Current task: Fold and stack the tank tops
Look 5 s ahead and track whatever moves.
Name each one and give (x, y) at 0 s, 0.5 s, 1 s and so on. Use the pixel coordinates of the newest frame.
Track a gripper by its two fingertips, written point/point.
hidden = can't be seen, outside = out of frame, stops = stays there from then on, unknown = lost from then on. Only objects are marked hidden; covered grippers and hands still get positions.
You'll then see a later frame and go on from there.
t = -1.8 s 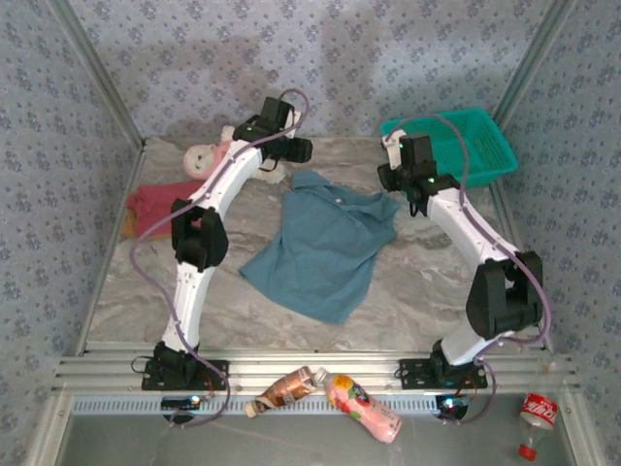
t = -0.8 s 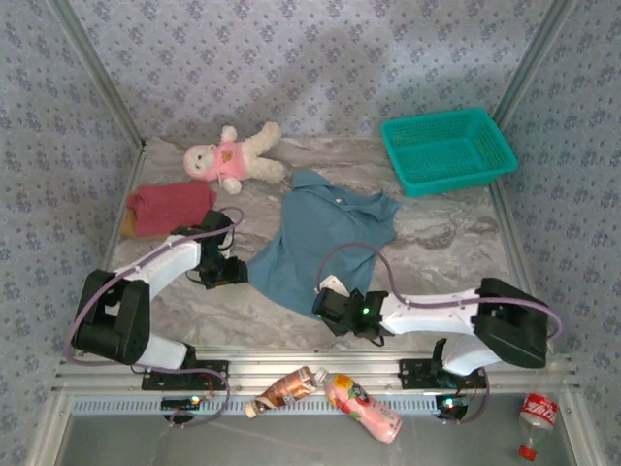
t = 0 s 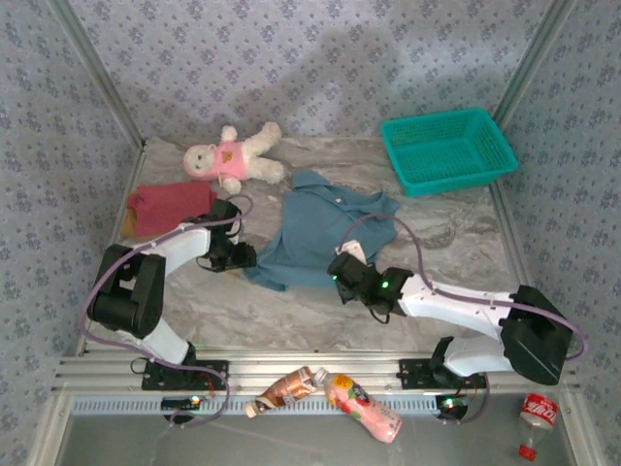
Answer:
blue tank top: (324, 236) (332, 232) (333, 232) (333, 232) (333, 232) (334, 231) (325, 229) (308, 235) stops
robot's left gripper: (235, 267)/(251, 264) (249, 259)/(267, 258) (254, 289)/(272, 287) (258, 287)/(273, 284) (261, 283)/(268, 282) (261, 268)/(261, 268) (251, 214)/(251, 214) (252, 214)/(252, 214) (247, 214)/(247, 214) (240, 217)/(240, 217) (240, 222)/(240, 222)
robot's right gripper: (350, 277)/(350, 276) (367, 265)/(368, 265) (369, 264)/(369, 264) (368, 268)/(369, 268) (367, 269)/(367, 269) (368, 269)/(368, 269) (379, 268)/(382, 269) (341, 277)/(354, 274) (297, 273)/(310, 265) (322, 273)/(332, 267) (333, 270)/(341, 268)

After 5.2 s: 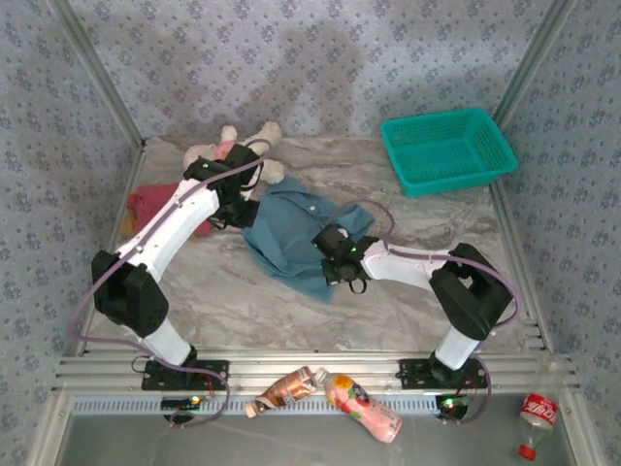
blue tank top: (306, 237) (315, 202) (311, 173) (320, 156) (332, 140) (315, 195) (289, 245) (277, 255) (275, 258) (274, 260) (279, 258)
robot's left gripper: (239, 222)/(239, 222) (228, 170)/(228, 170) (199, 94)/(199, 94) (214, 54)/(214, 54) (240, 47)/(240, 47) (215, 201)/(215, 201) (189, 266)/(189, 266) (171, 284)/(177, 282) (196, 273)/(210, 268) (216, 294)/(226, 290) (213, 284)/(222, 281)
robot's right gripper: (338, 270)/(339, 270) (370, 212)/(370, 212) (392, 121)/(393, 121) (405, 93)/(405, 93) (411, 84)/(411, 84) (344, 261)/(344, 261) (317, 324)/(317, 324) (290, 340)/(290, 330) (312, 256)/(321, 245) (319, 252)/(329, 249) (330, 261)/(341, 259)

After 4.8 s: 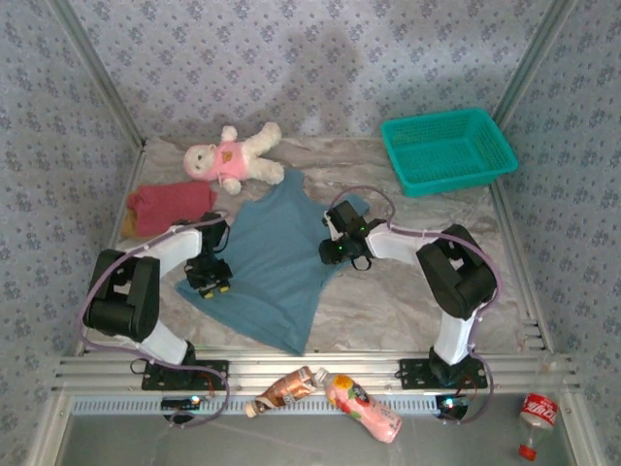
blue tank top: (274, 260) (287, 255) (290, 258) stops
robot's left gripper: (212, 294)/(220, 291) (219, 263)/(230, 261) (218, 255)/(231, 252) (227, 282)/(235, 278) (231, 278)/(234, 277) (229, 278)/(231, 277) (229, 275)/(232, 274) (226, 277)/(226, 277) (211, 287)/(211, 287) (204, 287)/(218, 284) (237, 309)/(249, 305)
robot's right gripper: (326, 255)/(336, 253) (331, 273)/(343, 272) (340, 270)/(354, 271) (351, 260)/(364, 261) (353, 264)/(366, 266) (354, 270)/(367, 271) (354, 271)/(366, 272) (354, 271)/(366, 272) (355, 270)/(367, 271) (357, 246)/(370, 248) (363, 248)/(375, 250)

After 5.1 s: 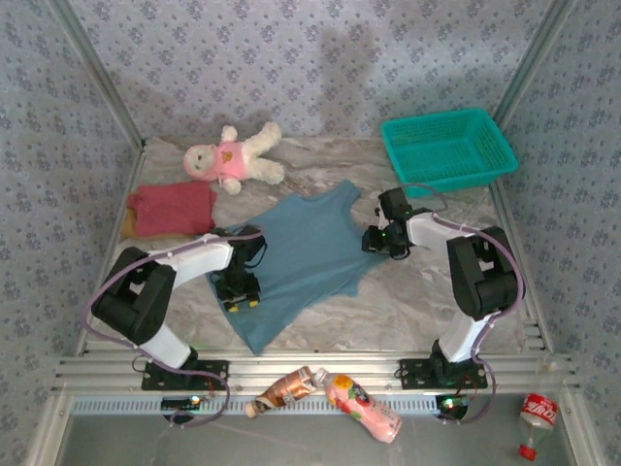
blue tank top: (291, 260) (309, 249) (309, 249) (309, 249) (309, 250) (309, 251) (309, 249) (310, 244) (310, 240) stops
robot's left gripper: (238, 309)/(250, 305) (249, 284)/(263, 283) (254, 299)/(270, 297) (248, 325)/(265, 319) (257, 320)/(267, 317) (266, 323)/(267, 323) (270, 323)/(270, 323) (262, 301)/(262, 301) (253, 291)/(253, 291) (239, 292)/(248, 281) (255, 290)/(268, 280)
robot's right gripper: (367, 248)/(379, 250) (381, 247)/(394, 249) (358, 269)/(371, 269) (357, 289)/(371, 290) (365, 289)/(371, 289) (367, 288)/(370, 288) (367, 282)/(369, 282) (352, 258)/(354, 258) (346, 246)/(347, 246) (336, 238)/(340, 238) (340, 230)/(350, 230)

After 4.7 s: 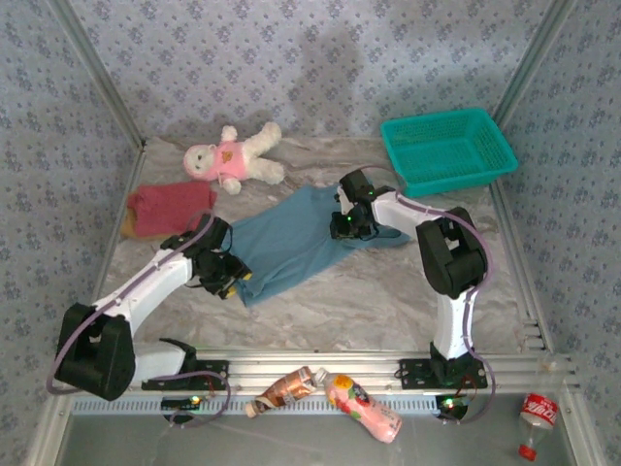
blue tank top: (308, 239) (308, 239) (308, 239) (308, 239) (308, 239) (308, 239) (308, 239) (307, 238) (307, 237) (311, 245) (318, 257)
robot's left gripper: (235, 290)/(246, 278) (270, 291)/(284, 284) (260, 287)/(276, 286) (245, 291)/(260, 294) (235, 284)/(247, 288) (233, 277)/(249, 279) (246, 286)/(260, 292) (240, 277)/(244, 279) (220, 265)/(234, 270) (248, 276)/(263, 278) (256, 302)/(272, 303)
robot's right gripper: (335, 235)/(340, 235) (350, 224)/(363, 224) (397, 244)/(413, 243) (396, 226)/(406, 224) (400, 216)/(402, 216) (398, 207)/(401, 206) (393, 232)/(402, 230) (381, 244)/(389, 242) (358, 241)/(367, 239) (339, 241)/(347, 239) (356, 269)/(364, 268)

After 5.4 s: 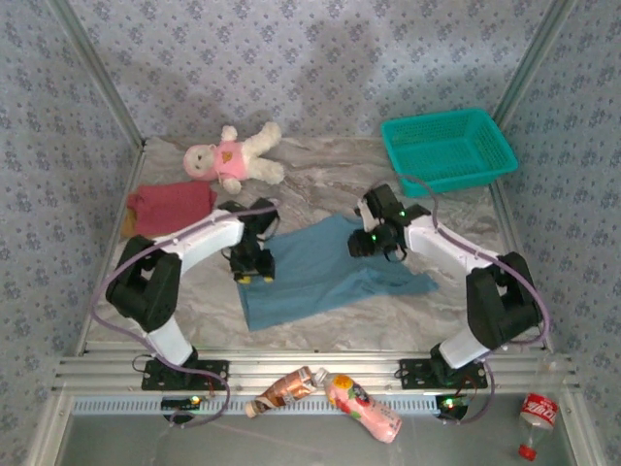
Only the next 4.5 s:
robot's left gripper: (249, 282)/(266, 281) (229, 254)/(244, 250) (236, 247)/(246, 245) (239, 241)/(241, 241) (242, 240)/(242, 240) (243, 238)/(243, 238) (247, 260)/(247, 260) (247, 279)/(247, 279) (238, 249)/(238, 249) (236, 242)/(236, 242)
robot's right gripper: (354, 251)/(366, 249) (336, 219)/(350, 216) (333, 219)/(345, 216) (332, 217)/(340, 215) (332, 213)/(334, 213) (338, 217)/(339, 217) (348, 238)/(349, 238) (349, 257)/(351, 256) (335, 214)/(336, 213) (334, 217)/(335, 216)

